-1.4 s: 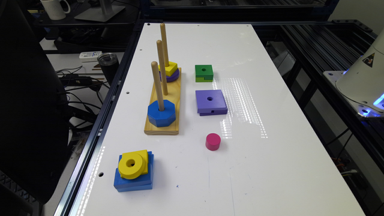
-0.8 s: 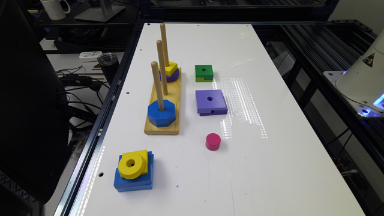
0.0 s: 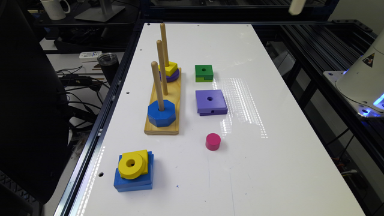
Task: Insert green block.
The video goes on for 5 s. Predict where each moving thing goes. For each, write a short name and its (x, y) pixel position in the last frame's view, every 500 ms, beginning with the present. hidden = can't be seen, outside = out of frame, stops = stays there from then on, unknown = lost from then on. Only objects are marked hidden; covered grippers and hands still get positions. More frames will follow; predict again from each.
gripper: (278, 7) (241, 36) (214, 53) (204, 59) (204, 59) (204, 59) (204, 69) (201, 71) (200, 75) stops

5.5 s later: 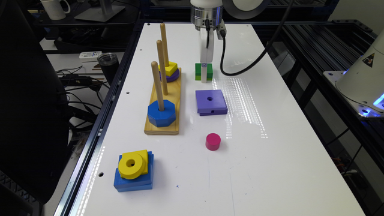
green square block: (203, 72) (203, 72) (203, 72) (203, 68) (203, 59) (205, 42) (208, 23) (209, 11) (209, 1) stops
gripper: (200, 75) (200, 75) (200, 75) (199, 73) (199, 62) (201, 47) (204, 29) (205, 13) (205, 4) stops

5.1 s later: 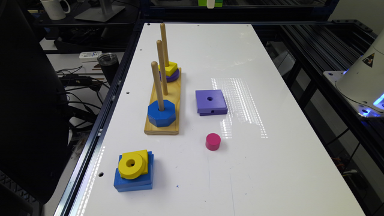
green square block: (210, 0) (209, 1) (208, 3) (200, 10) (189, 20) (179, 29) (170, 38) (162, 45) stops
gripper: (205, 4) (205, 4) (204, 7) (197, 16) (185, 27) (172, 39) (162, 49) (159, 52) stops

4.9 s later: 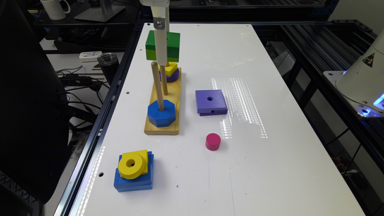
green square block: (163, 46) (163, 46) (162, 46) (159, 46) (157, 46) (156, 47) (156, 50) (155, 52) (155, 54) stops
gripper: (160, 53) (160, 53) (159, 53) (157, 53) (155, 53) (154, 54) (153, 58) (153, 59) (153, 59) (153, 62) (153, 62)

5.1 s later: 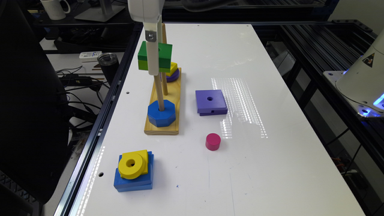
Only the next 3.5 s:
green square block: (155, 56) (155, 61) (155, 63) (155, 64) (155, 66) (157, 77) (159, 94) (161, 105)
gripper: (153, 63) (152, 66) (152, 67) (152, 70) stops

